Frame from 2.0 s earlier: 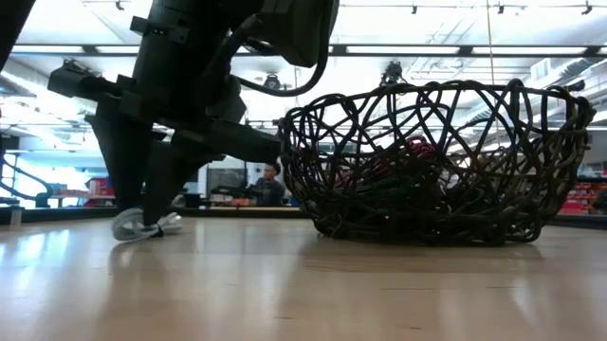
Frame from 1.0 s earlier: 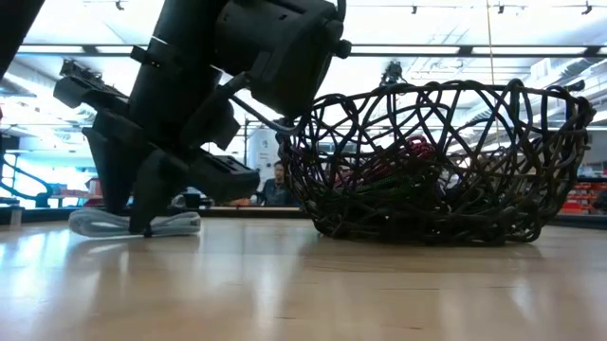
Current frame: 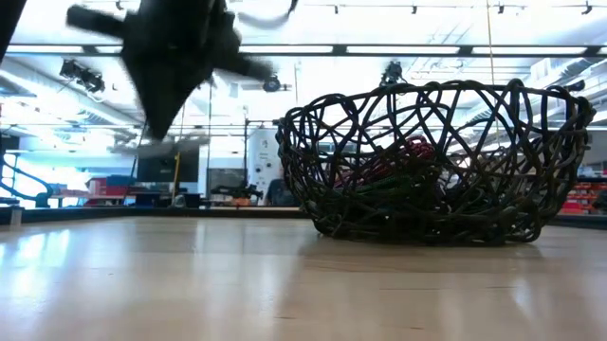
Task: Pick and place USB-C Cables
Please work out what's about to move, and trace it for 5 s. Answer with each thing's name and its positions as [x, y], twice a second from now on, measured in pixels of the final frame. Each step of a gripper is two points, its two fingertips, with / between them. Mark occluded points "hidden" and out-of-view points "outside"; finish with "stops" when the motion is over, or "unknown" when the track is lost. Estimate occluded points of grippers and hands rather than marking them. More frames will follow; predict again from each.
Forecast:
white coiled cable: [158, 147] hidden hidden [412, 64] [432, 137] [448, 184] stops
robot's left gripper: [146, 150]/[146, 150] [274, 33]/[274, 33] outside [398, 63]/[398, 63] [410, 109]/[411, 108] [428, 97]/[437, 89] [471, 23]/[485, 3] [386, 31]/[397, 17] [291, 22]/[301, 15] [256, 18]/[261, 14] [257, 30]/[264, 25]
robot's right gripper: outside outside outside outside outside outside outside outside outside [457, 45]/[457, 45] [557, 126]/[557, 126]

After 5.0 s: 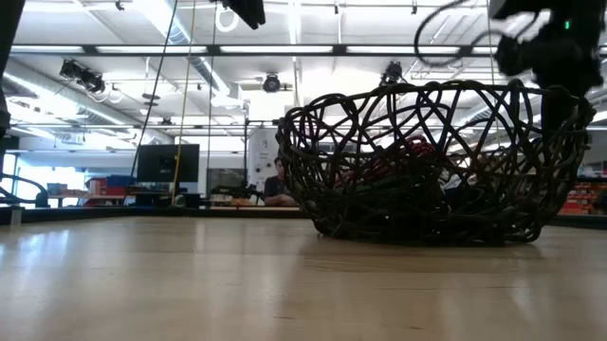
white coiled cable: [448, 185] [448, 185] [434, 184] [389, 180] [377, 179] [377, 179] [381, 179] [389, 180] hidden hidden hidden
dark woven basket: [434, 162] [434, 162] [418, 161] [366, 155] [353, 152] [353, 152] [353, 152] [355, 153] [355, 157] stops
red braided cable: [386, 165] [386, 165] [373, 163] [327, 156] [315, 153] [315, 153] [318, 153] [326, 155] [333, 157] stops
green braided cable: [381, 189] [381, 189] [366, 188] [318, 183] [306, 181] [306, 181] [308, 181] [317, 182] [327, 183] [332, 185] [332, 185]
robot's left gripper: [257, 30]/[264, 25] [253, 31]/[260, 27] [245, 34]/[251, 30] stops
robot's right gripper: [557, 126]/[557, 126] [527, 162]/[527, 162] [499, 172]/[499, 172] [446, 171]/[446, 171] [429, 136]/[429, 136] [361, 101]/[361, 101] [334, 165]/[334, 165] [324, 164]/[324, 164] [325, 165]/[325, 165] [314, 148]/[314, 148] [352, 103]/[352, 103]

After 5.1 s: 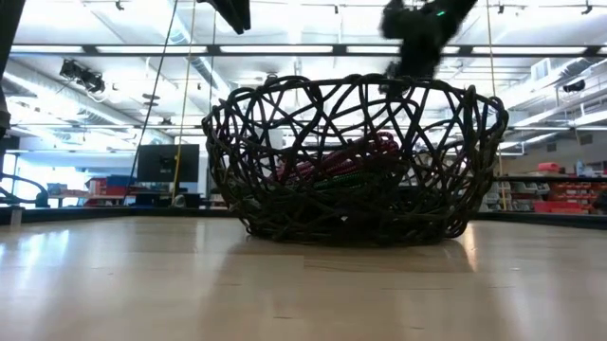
robot's left gripper: [242, 35]/[249, 31] [242, 35]/[248, 31] [242, 35]/[248, 31] [242, 34]/[249, 30] [242, 13]/[246, 4] outside outside outside [139, 4]/outside [158, 55]/[149, 44] [159, 57]/[151, 46]
robot's right gripper: [380, 101]/[380, 101] [454, 116]/[454, 116] [455, 150]/[455, 150] [429, 125]/[429, 125] outside outside outside outside outside outside [507, 31]/[504, 35]

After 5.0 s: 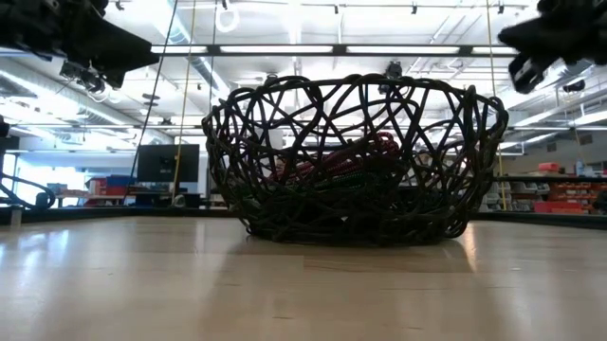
robot's left gripper: [159, 57]/[151, 46] [158, 62]/[150, 51] [160, 58]/[153, 44] [159, 51]/[159, 50] [149, 57]/[148, 56] [133, 55]/[127, 51] [140, 55]/[134, 52] [152, 96]/[147, 94] [152, 103]/[148, 101] stops
robot's right gripper: [507, 31]/[504, 35] [483, 68]/[481, 71] [481, 70]/[479, 74] [473, 79]/[471, 82] [469, 92]/[468, 95] [469, 92]/[468, 95] [469, 92]/[468, 94] [469, 95]/[468, 97] [464, 110]/[463, 112] [471, 102]/[469, 104] [482, 95]/[479, 98]

